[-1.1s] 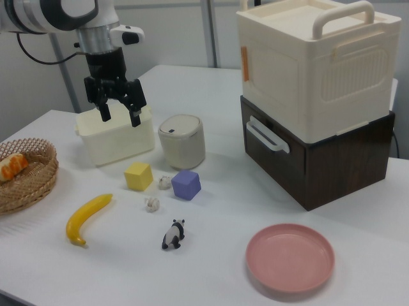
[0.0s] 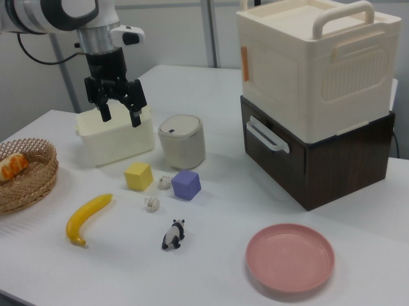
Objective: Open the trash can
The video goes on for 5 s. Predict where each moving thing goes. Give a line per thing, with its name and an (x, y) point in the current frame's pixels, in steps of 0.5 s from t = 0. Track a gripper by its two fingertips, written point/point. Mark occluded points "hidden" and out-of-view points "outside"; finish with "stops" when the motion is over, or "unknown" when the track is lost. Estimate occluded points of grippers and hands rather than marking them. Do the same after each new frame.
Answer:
gripper: (137, 126)/(110, 121) (137, 126)/(110, 121) (138, 127)/(110, 122) (141, 125)/(113, 121) (146, 125)/(118, 121) (142, 128)/(124, 126) (133, 129)/(133, 129) (144, 127)/(144, 127) (169, 120)/(169, 120) (175, 114)/(175, 114) (174, 116)/(174, 116)

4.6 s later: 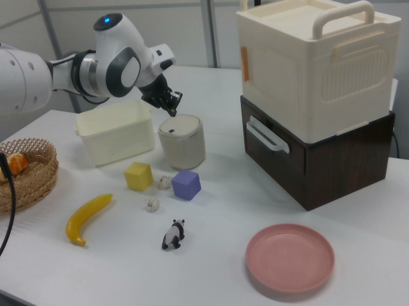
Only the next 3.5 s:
small cream trash can: (182, 142) (182, 142) (182, 142) (182, 142) (182, 140) (182, 135) stops
gripper: (175, 115)/(175, 115) (174, 117)/(173, 117) (175, 125)/(175, 125) (175, 126)/(175, 126) (173, 120)/(173, 120) (162, 113)/(162, 113) (141, 123)/(140, 123) (126, 123)/(122, 123)

